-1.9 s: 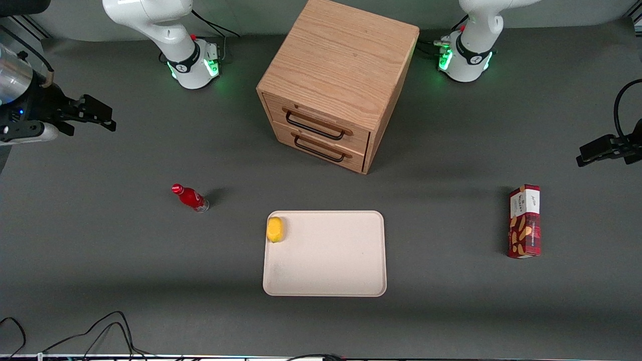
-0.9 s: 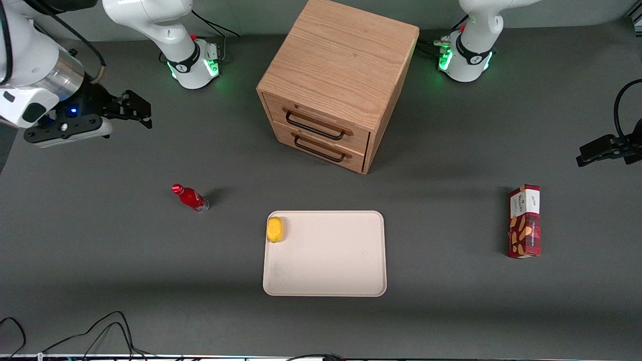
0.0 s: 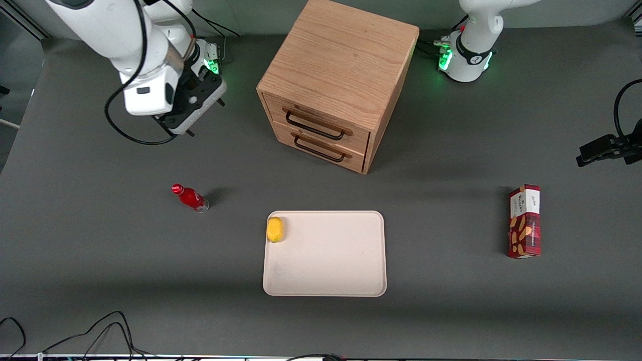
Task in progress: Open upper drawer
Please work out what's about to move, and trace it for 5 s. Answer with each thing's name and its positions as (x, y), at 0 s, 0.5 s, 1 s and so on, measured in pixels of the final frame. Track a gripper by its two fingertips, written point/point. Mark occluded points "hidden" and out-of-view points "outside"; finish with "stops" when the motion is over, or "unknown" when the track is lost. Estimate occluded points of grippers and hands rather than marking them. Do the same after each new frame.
gripper: (194, 132)/(221, 104) (230, 134)/(250, 101) (271, 151)/(285, 117) (298, 148)/(309, 115) (300, 150)/(310, 118) (299, 151)/(310, 120) (300, 154)/(312, 123) (305, 154)/(316, 124) (305, 157)/(316, 128) stops

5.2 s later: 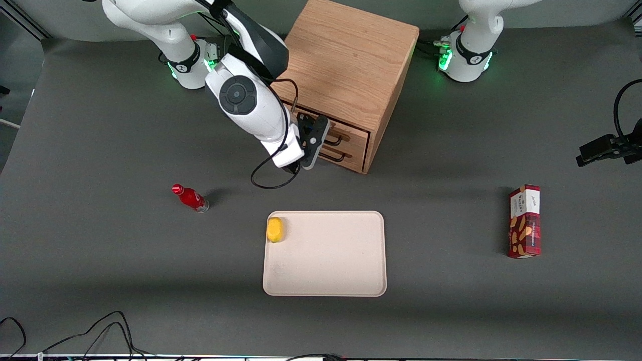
wooden upper drawer with black handle: (333, 88) (329, 96) (325, 104) (321, 113) (317, 120) (314, 125) (311, 132) (307, 139) (304, 146) (301, 152) (298, 158)
gripper: (302, 166)/(314, 137) (301, 176)/(313, 146) (297, 187)/(310, 158) (291, 196)/(305, 167) (286, 205)/(301, 176) (283, 211)/(298, 182) (279, 218)/(294, 188) (268, 227)/(284, 198) (267, 232)/(283, 202) (264, 239)/(280, 209) (258, 246)/(275, 216)

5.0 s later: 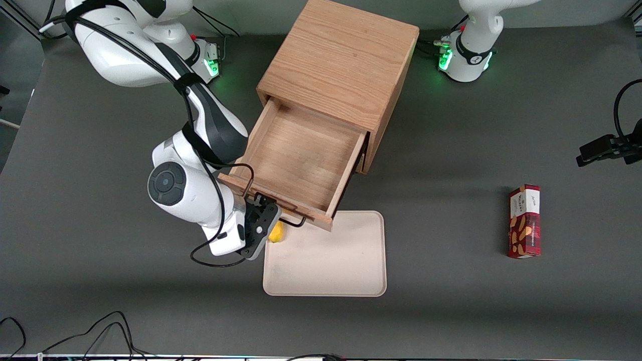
gripper: (258, 246)/(275, 216) (257, 249)/(275, 219) (251, 238)/(269, 207) (218, 193)/(238, 158) (180, 96)/(211, 68) (118, 86)/(158, 74) (85, 116)/(125, 108) (75, 128)/(113, 124) (83, 143)/(120, 139) (88, 139)/(123, 136) (85, 136)/(121, 133)

